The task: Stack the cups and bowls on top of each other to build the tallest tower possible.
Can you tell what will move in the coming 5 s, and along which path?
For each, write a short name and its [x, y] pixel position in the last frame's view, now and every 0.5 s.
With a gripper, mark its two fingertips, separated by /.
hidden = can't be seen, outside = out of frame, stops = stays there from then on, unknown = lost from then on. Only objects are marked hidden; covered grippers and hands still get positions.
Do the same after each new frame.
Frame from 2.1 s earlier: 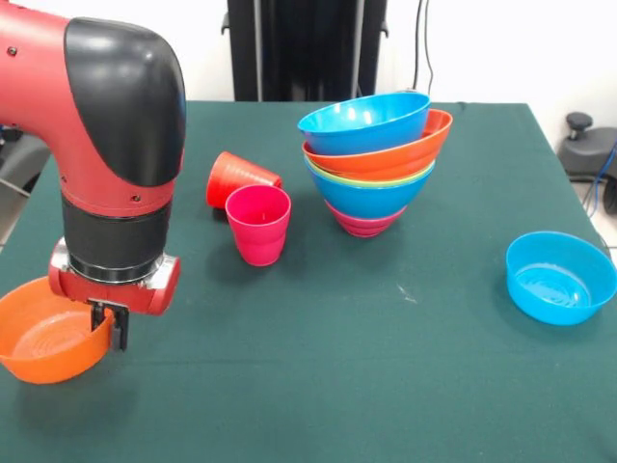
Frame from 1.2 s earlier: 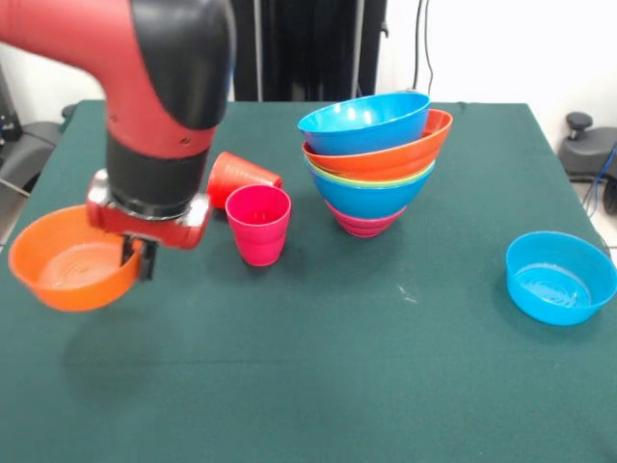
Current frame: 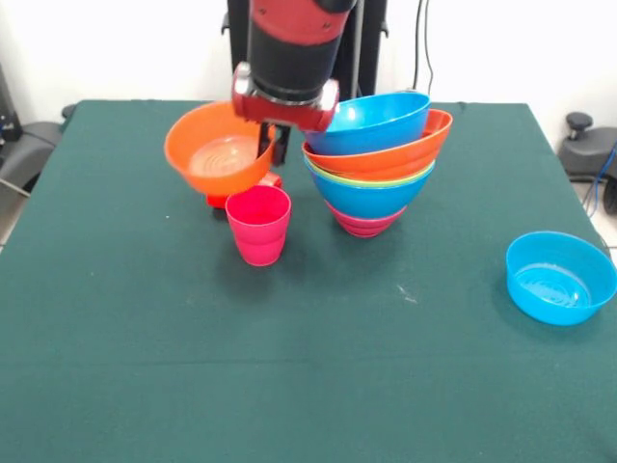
small orange bowl: [220, 149] [239, 109] [241, 100] [244, 94] [258, 78] [260, 65] [278, 62] [325, 62] [361, 64] [364, 72] [363, 76]
gripper: [275, 161]/[275, 161] [294, 121]/[294, 121] [290, 120]/[290, 120] [296, 115]/[296, 115] [309, 98]/[309, 98] [313, 85]/[313, 85] [327, 85]/[327, 85] [386, 86]/[386, 86] [417, 88]/[417, 88] [417, 101]/[417, 101] [415, 101]/[415, 101]

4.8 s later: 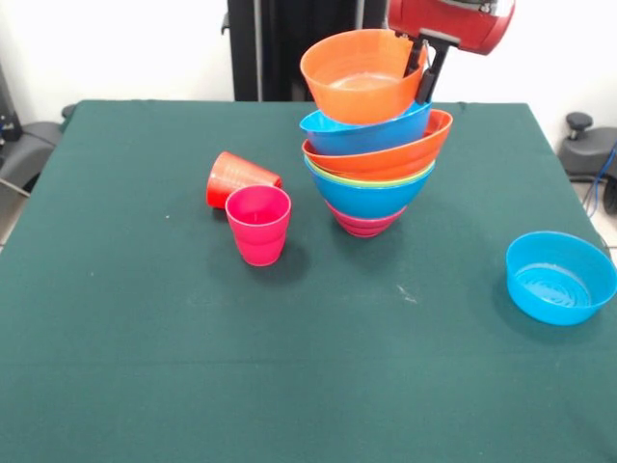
small orange bowl: [363, 76] [362, 75] [358, 71] [354, 70] [350, 80] [348, 91] [351, 100] [363, 120] [364, 123] [369, 125] [369, 125]
gripper: [416, 102]/[416, 102] [414, 100]/[414, 100] [408, 97]/[408, 97] [402, 92]/[402, 92] [397, 101]/[397, 101] [394, 113]/[394, 113] [396, 123]/[396, 123] [413, 129]/[380, 119] [413, 124]/[380, 114] [411, 89]/[377, 78] [398, 64]/[363, 52]

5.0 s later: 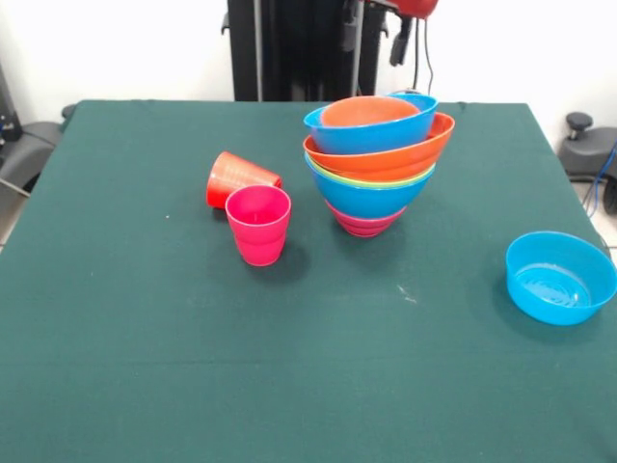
gripper: [390, 64]/[354, 52] [334, 104]/[296, 90] [282, 175]/[243, 158] [269, 222]/[229, 204] [247, 246]/[206, 227] [240, 250]/[199, 229] [269, 251]/[230, 232] [322, 244]/[287, 223] [318, 221]/[287, 198] [268, 207]/[240, 181] [243, 220]/[217, 194]

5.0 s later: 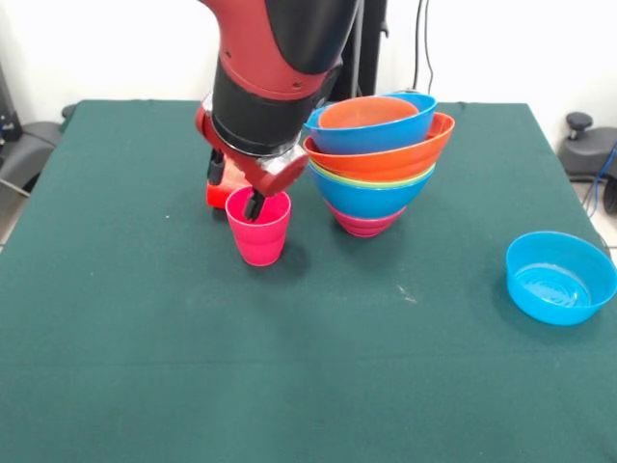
pink cup: [258, 225] [258, 225] [258, 225] [258, 225] [255, 223] [246, 212] [239, 206] [235, 199] [226, 133] [205, 66] [206, 23]
orange cup: [242, 182] [242, 182] [242, 182] [242, 182] [242, 182] [243, 179] [246, 173] [249, 171] [245, 183] [242, 187] [240, 190]
gripper: [243, 219]/[217, 193] [262, 233]/[237, 207] [286, 242]/[260, 216] [282, 247]/[257, 222] [273, 240]/[251, 216] [266, 229]/[247, 205] [257, 238]/[251, 231] [252, 228]/[252, 228] [247, 161]/[247, 161] [218, 84]/[218, 84] [223, 52]/[223, 52]

